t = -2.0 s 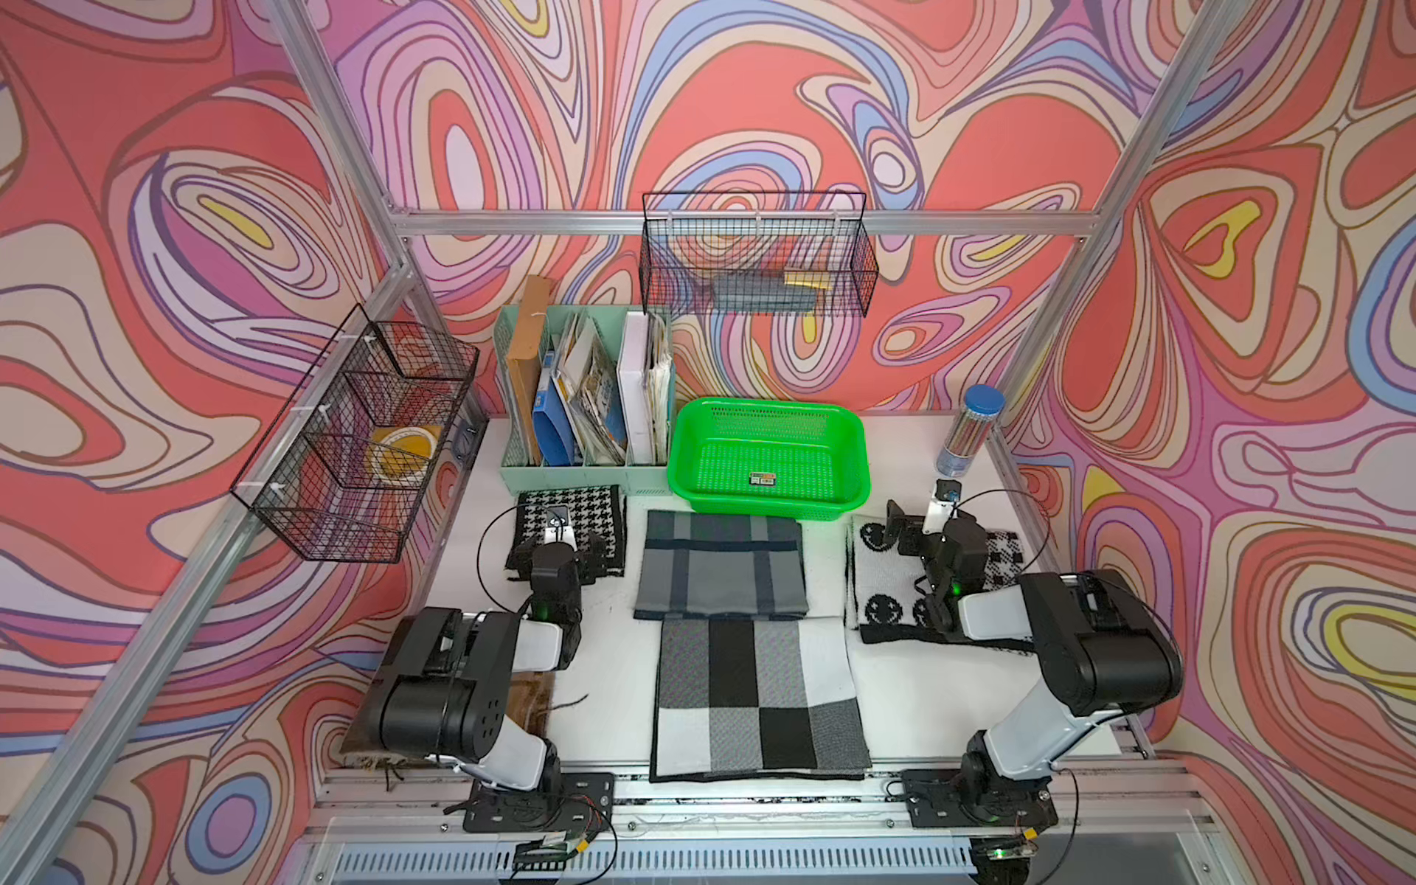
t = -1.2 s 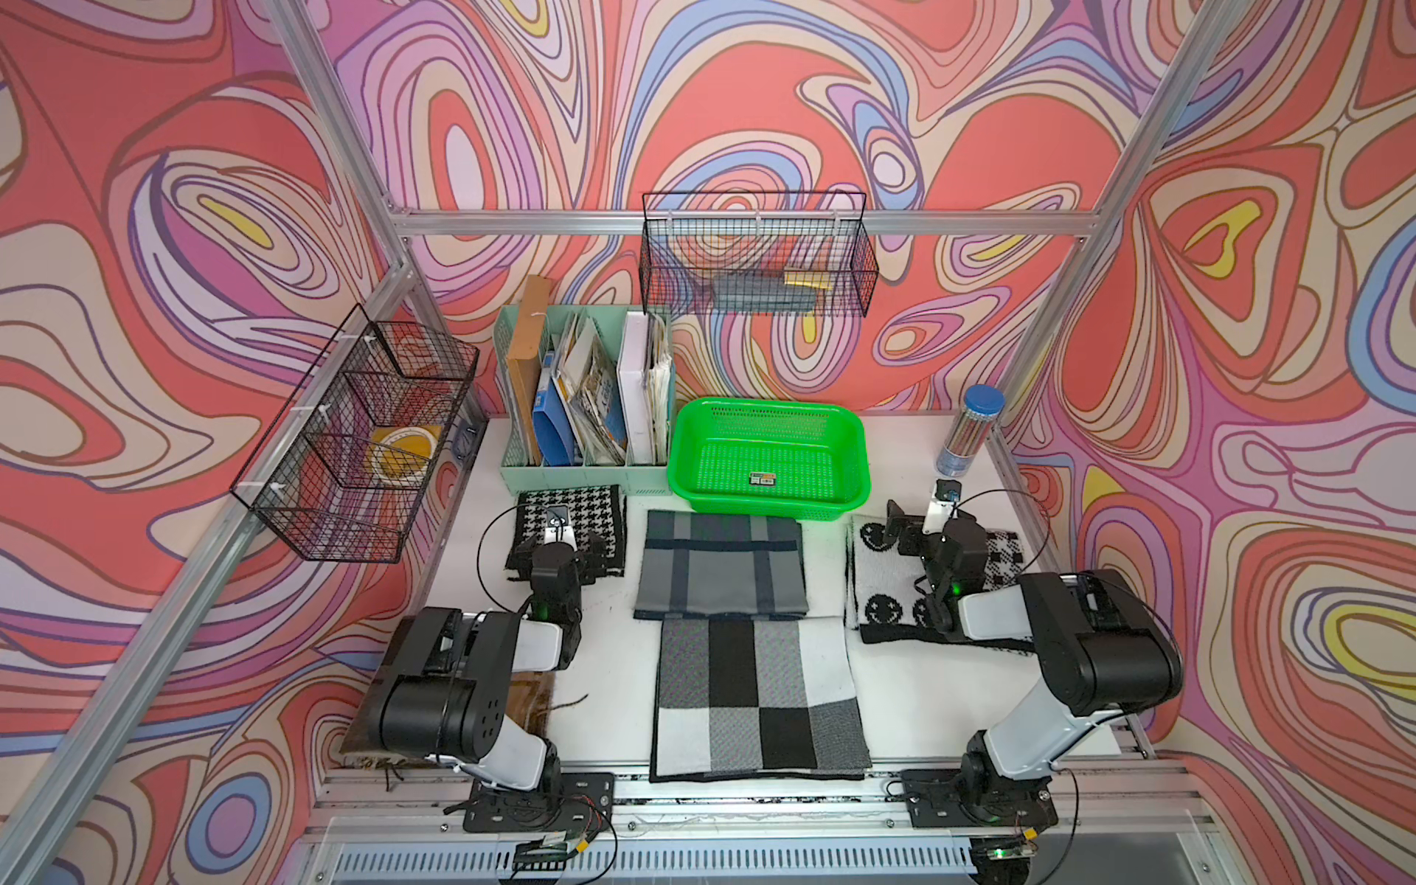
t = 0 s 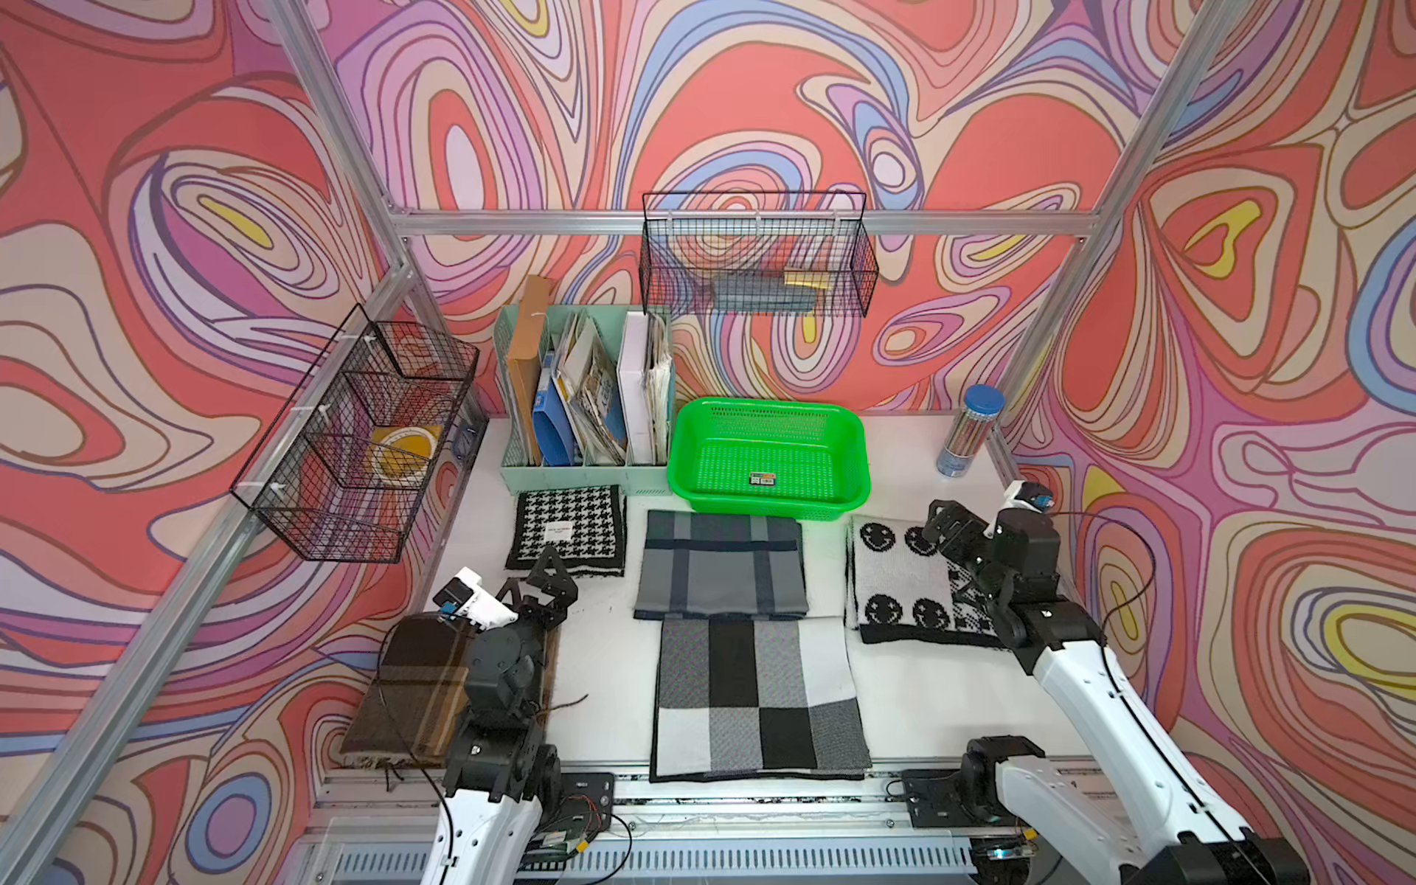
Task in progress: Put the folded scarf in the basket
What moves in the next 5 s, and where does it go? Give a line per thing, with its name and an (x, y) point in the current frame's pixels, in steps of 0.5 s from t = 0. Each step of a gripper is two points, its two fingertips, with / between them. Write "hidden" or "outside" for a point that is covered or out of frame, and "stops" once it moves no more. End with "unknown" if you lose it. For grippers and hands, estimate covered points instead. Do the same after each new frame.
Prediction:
black, grey and white checkered scarf: (759, 697) (759, 697) (759, 697) (759, 697) (759, 697) (759, 696) (760, 693) (761, 689) (757, 650) (761, 600) (767, 546)
robot's left gripper: (514, 581)/(551, 549) (582, 579)/(620, 548) (640, 621)/(686, 604) (635, 659)/(680, 641) (636, 675)/(681, 659) (656, 665)/(694, 652) (682, 661)/(684, 660) (680, 658)/(684, 657) (676, 643)/(679, 642) (683, 583)/(687, 582) (700, 516)/(704, 516)
robot's right gripper: (937, 505)/(985, 536) (895, 530)/(934, 555) (827, 584)/(862, 596) (818, 634)/(856, 645) (821, 647)/(857, 657) (811, 646)/(845, 654) (818, 653)/(821, 654) (815, 639)/(818, 639) (822, 621)/(825, 621) (847, 563)/(852, 563) (847, 512)/(853, 512)

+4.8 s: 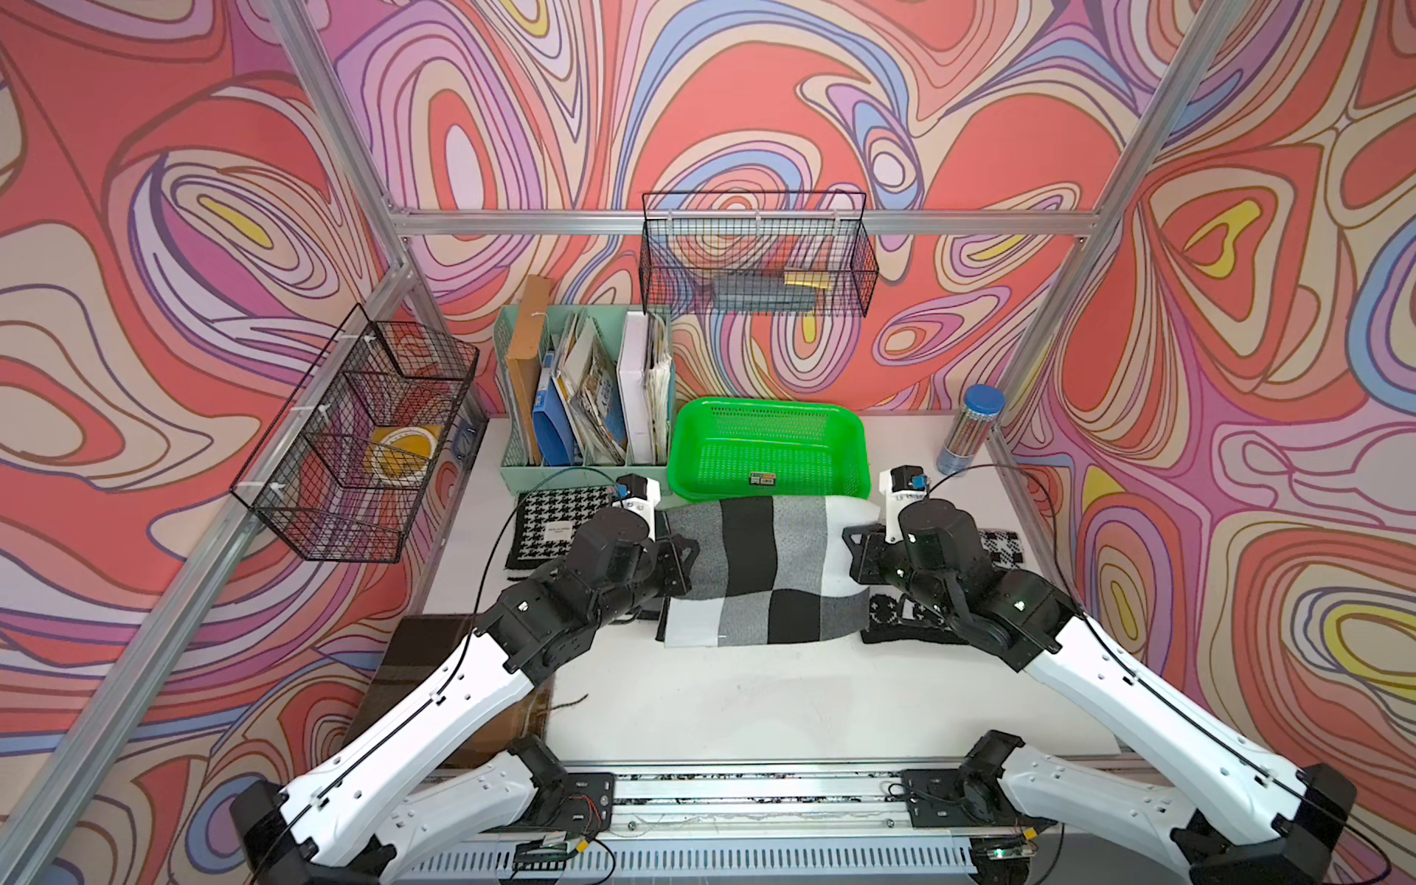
black, grey and white checkered scarf: (765, 569) (770, 511) (776, 475) (781, 446) (779, 444) (775, 446) (774, 449) stops
robot's left gripper: (693, 547)/(697, 547) (710, 477)/(715, 477) (716, 432)/(720, 431) (713, 416)/(717, 415) (715, 407)/(719, 406) (717, 423)/(720, 422) (717, 423)/(722, 421) (705, 403)/(745, 391) (727, 476)/(779, 469) (652, 595)/(705, 584) (602, 655)/(653, 635)
robot's right gripper: (849, 533)/(853, 533) (844, 483)/(850, 483) (860, 434)/(865, 435) (849, 409)/(853, 411) (843, 411)/(846, 412) (834, 426)/(837, 427) (831, 423)/(837, 425) (829, 405)/(857, 413) (872, 483)/(903, 494) (815, 571)/(848, 577) (788, 605)/(821, 610)

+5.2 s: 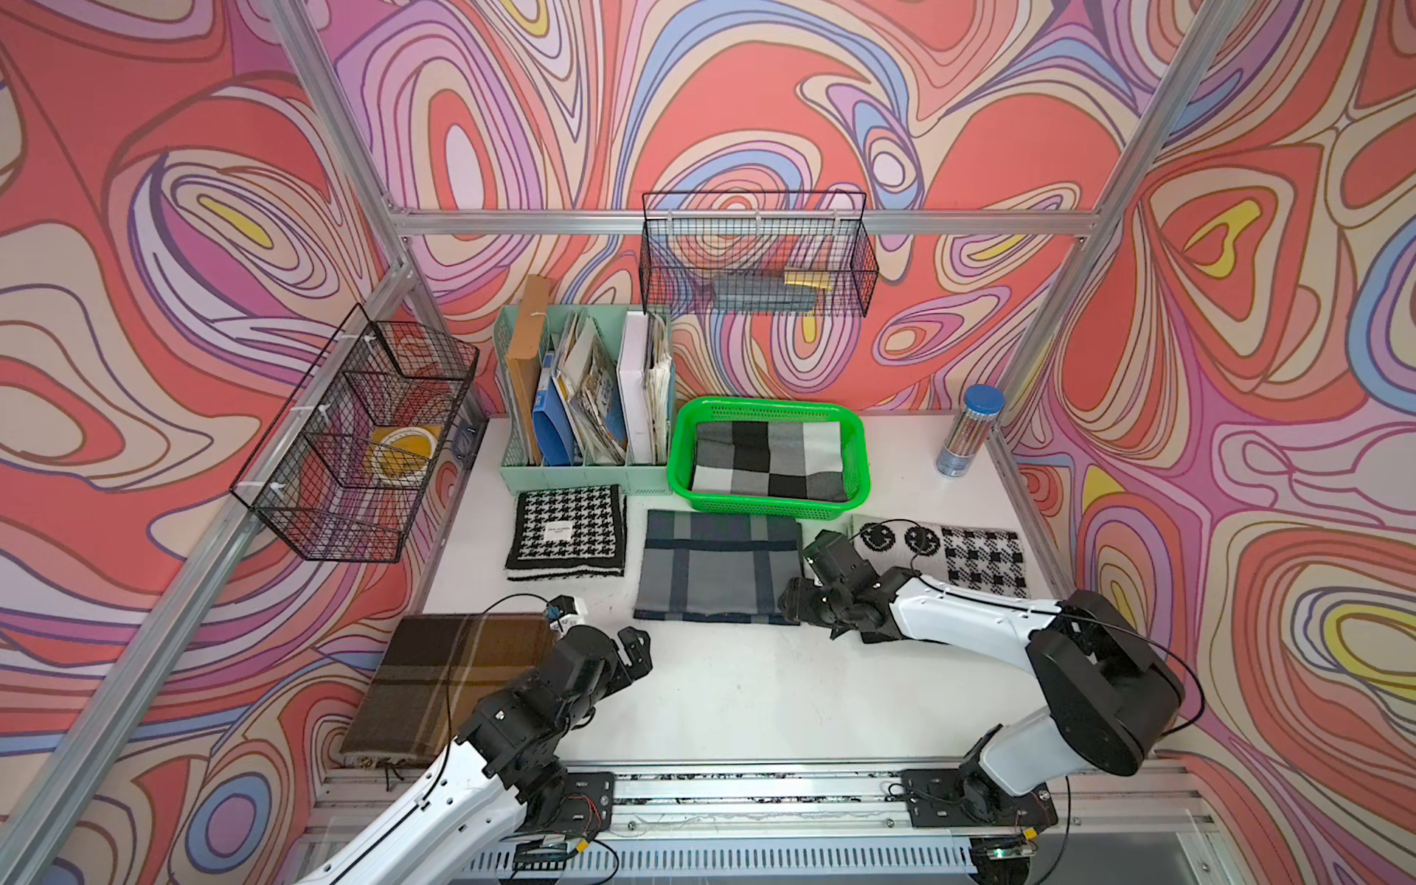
grey and navy plaid scarf: (721, 566) (732, 586) (743, 605) (749, 612) (750, 615) (743, 633) (748, 644) stops
robot's left gripper: (598, 662)/(646, 637) (592, 662)/(638, 635) (602, 641)/(650, 621) (651, 638)/(685, 626) (667, 654)/(676, 651) (658, 668)/(660, 667) (606, 674)/(656, 654) (629, 634)/(683, 622) (641, 624)/(690, 609) (652, 629)/(692, 617) (664, 623)/(694, 613)
robot's right gripper: (782, 604)/(814, 610) (783, 614)/(787, 614) (811, 654)/(815, 654) (821, 659)/(824, 660) (822, 660)/(825, 661) (814, 677)/(818, 677) (812, 652)/(853, 656) (817, 597)/(853, 607) (804, 593)/(839, 599) (799, 596)/(833, 601) (793, 598)/(818, 603)

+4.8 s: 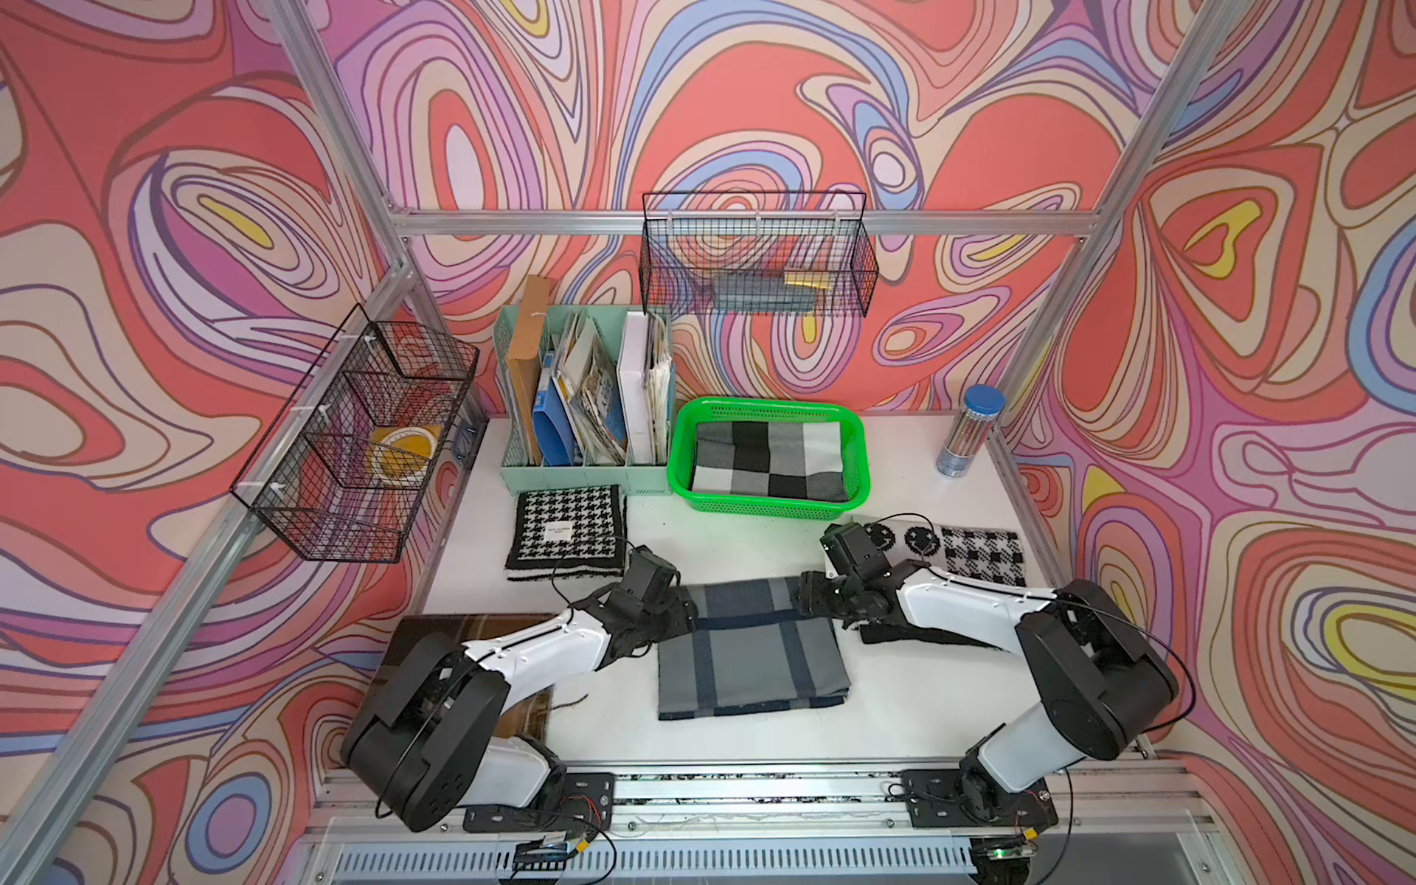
grey and navy plaid scarf: (750, 646) (749, 653) (749, 655) (754, 627) (762, 576) (771, 517) (780, 457) stops
robot's left gripper: (661, 624)/(696, 612) (675, 629)/(678, 629) (672, 634)/(675, 633) (676, 604)/(678, 603) (683, 566)/(686, 565) (702, 493)/(705, 492) (718, 428)/(721, 428) (719, 410)/(721, 409) (719, 421)/(722, 420) (715, 429)/(729, 425) (710, 410)/(757, 398)
robot's right gripper: (794, 598)/(823, 602) (800, 601)/(802, 602) (802, 604)/(805, 604) (825, 588)/(828, 588) (839, 547)/(843, 548) (842, 485)/(846, 485) (850, 423)/(854, 424) (844, 406)/(848, 407) (837, 416)/(840, 417) (828, 426)/(839, 428) (839, 403)/(873, 410)

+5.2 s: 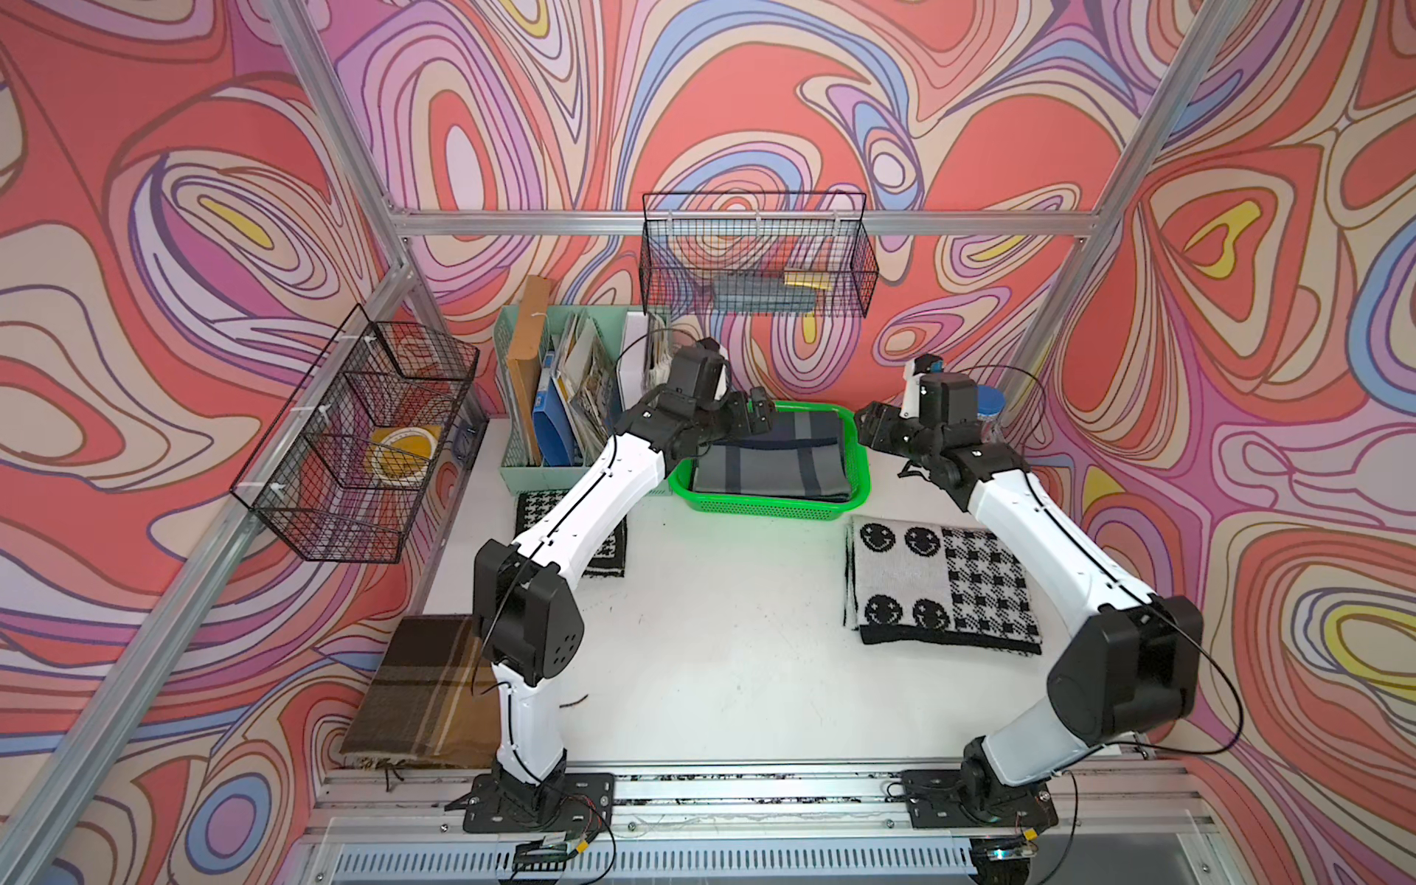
smiley and houndstooth scarf: (942, 584) (942, 584) (942, 584) (942, 584) (942, 584) (942, 584) (942, 584) (923, 591) (836, 613) (747, 634) (741, 635)
robot's left gripper: (725, 419)/(775, 408) (742, 499)/(793, 490) (760, 552)/(810, 543) (779, 573)/(827, 563) (830, 593)/(876, 585) (838, 596)/(882, 586) (848, 595)/(879, 586) (839, 598)/(842, 597) (755, 619)/(758, 619) (633, 644)/(683, 629) (624, 637)/(679, 619)
robot's right gripper: (859, 415)/(893, 423) (891, 509)/(927, 520) (888, 538)/(921, 550) (894, 543)/(925, 555) (916, 539)/(948, 554) (915, 541)/(947, 555) (912, 544)/(944, 559) (912, 544)/(944, 559) (907, 546)/(939, 561) (881, 556)/(913, 569) (807, 576)/(836, 582)

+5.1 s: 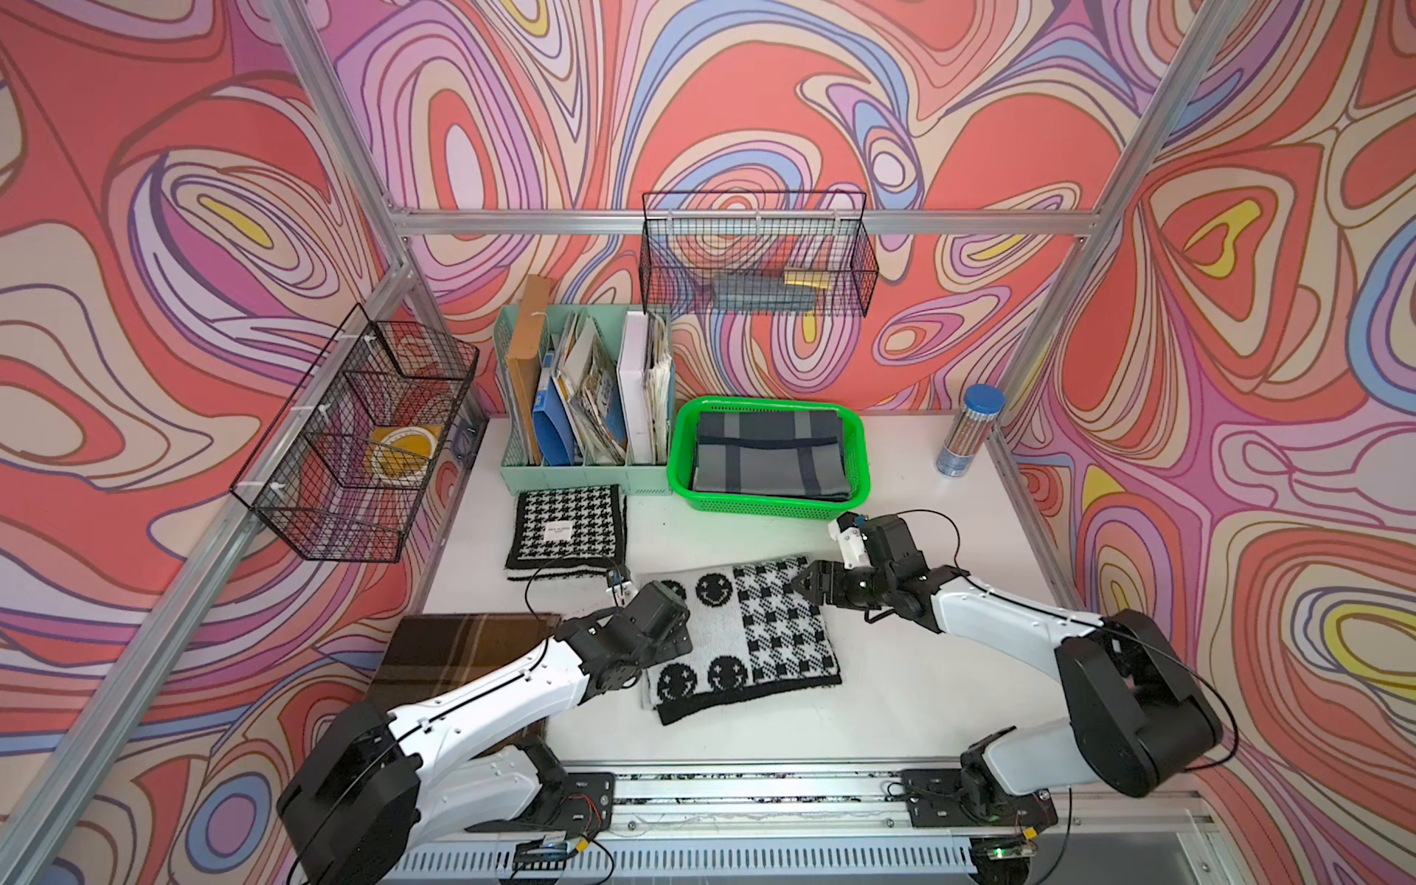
smiley and houndstooth scarf: (741, 635) (741, 635) (742, 641) (747, 642) (766, 608) (779, 522) (786, 450) (780, 440) (777, 446) stops
robot's left gripper: (624, 647)/(678, 628) (627, 662)/(678, 641) (647, 648)/(686, 631) (674, 656)/(678, 654) (701, 606)/(704, 605) (719, 510)/(723, 509) (727, 438)/(731, 437) (728, 424)/(732, 423) (721, 436)/(725, 435) (701, 435)/(738, 429) (710, 441)/(755, 434)
robot's right gripper: (794, 585)/(824, 589) (795, 598)/(827, 602) (785, 606)/(811, 610) (795, 613)/(798, 614) (824, 584)/(826, 584) (842, 495)/(845, 496) (848, 433)/(851, 434) (841, 426)/(844, 427) (834, 434)/(837, 435) (824, 434)/(850, 441) (859, 432)/(888, 440)

